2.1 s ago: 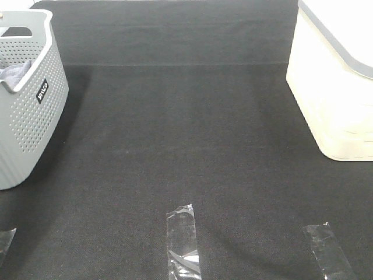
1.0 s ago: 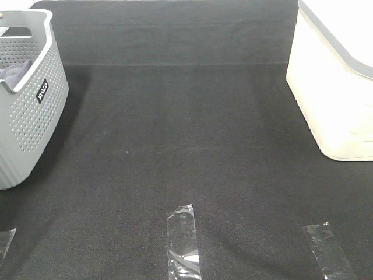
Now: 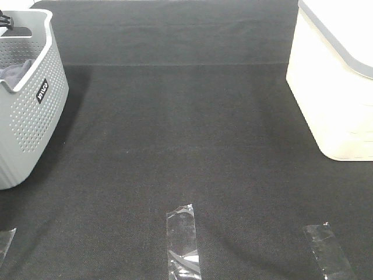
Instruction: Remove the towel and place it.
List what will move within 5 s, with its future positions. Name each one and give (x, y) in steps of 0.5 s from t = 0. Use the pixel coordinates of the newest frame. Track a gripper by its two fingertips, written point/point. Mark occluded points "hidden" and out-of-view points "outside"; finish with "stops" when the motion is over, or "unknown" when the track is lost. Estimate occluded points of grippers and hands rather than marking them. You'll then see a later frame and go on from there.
grey-purple towel: (14, 75) (14, 75) (14, 75) (14, 74) (14, 66) (21, 47) (43, 40) (91, 54) (138, 68) (153, 68) (156, 67)
right gripper: outside outside outside outside outside outside outside outside (269, 80)/(272, 73) (254, 96)/(262, 88) (241, 121)/(251, 108)

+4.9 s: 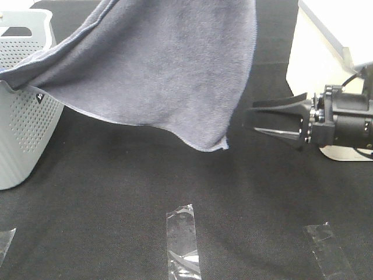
grey-purple towel: (156, 67) (158, 63) (164, 58) (165, 58) (166, 72) (174, 73) (192, 62) (197, 45) (190, 48) (198, 57) (205, 81)
right gripper: (244, 120)/(253, 107) (220, 127)/(239, 110) (221, 122)/(246, 108) (222, 118)/(233, 111) (222, 108)/(225, 104) outside outside outside outside outside outside

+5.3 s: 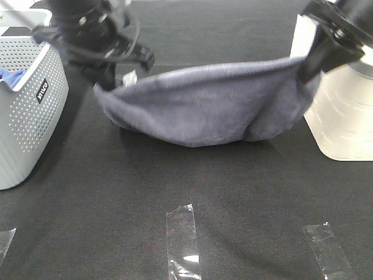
grey-purple towel: (210, 104) (193, 148) (184, 183) (184, 195) (184, 204) stops
left gripper: (101, 89)/(107, 90) (77, 176)/(84, 177) (73, 265)/(80, 267) outside outside outside (38, 178)/(108, 185) (68, 112)/(125, 115) (112, 106)/(150, 107) stops
right gripper: (300, 77)/(304, 80) (330, 155)/(336, 159) (363, 198)/(367, 203) outside outside outside (320, 121)/(352, 131) (252, 73)/(279, 75) (223, 71)/(244, 70) (218, 97)/(237, 94) (218, 106)/(229, 104)

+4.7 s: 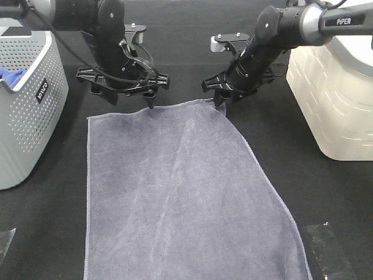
grey-purple towel: (186, 203) (186, 203) (191, 198) (196, 192) (200, 192) (202, 192) (202, 192) (202, 192) (202, 192) (202, 192) (198, 187)
left gripper: (114, 105)/(152, 108) (114, 105)/(152, 108) (113, 103)/(151, 106) (110, 104)/(147, 106) (103, 110)/(140, 108) (99, 116)/(135, 114) (101, 116)/(136, 114) (104, 117)/(134, 116) (108, 121)/(129, 121) (115, 122)/(125, 122) (118, 107)/(122, 107)
right gripper: (217, 106)/(234, 102) (219, 107)/(226, 106) (229, 94)/(233, 93) (240, 80)/(244, 79) (244, 79)/(248, 79) (247, 79)/(251, 79) (248, 80)/(252, 80) (249, 81)/(253, 81) (249, 81)/(253, 81) (249, 81)/(253, 81) (249, 77)/(253, 77)

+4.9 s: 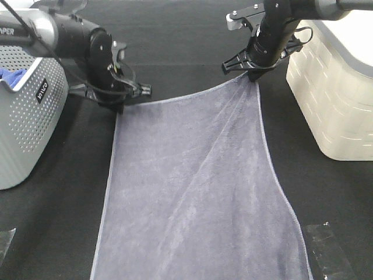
grey-purple towel: (198, 188) (195, 178) (195, 175) (197, 177) (197, 181) (197, 181) (197, 184) stops
left gripper: (118, 113)/(122, 113) (118, 74)/(122, 73) (119, 58)/(123, 57) (131, 54)/(134, 53) (132, 62)/(135, 60) (131, 55)/(135, 54) (129, 64)/(133, 62) (126, 72)/(131, 71) outside outside outside
right gripper: (250, 80)/(254, 80) (244, 57)/(248, 57) (239, 48)/(243, 50) (240, 54)/(244, 55) (239, 62)/(243, 64) (237, 61)/(242, 64) (240, 69)/(245, 72) (243, 77)/(249, 79) outside outside outside

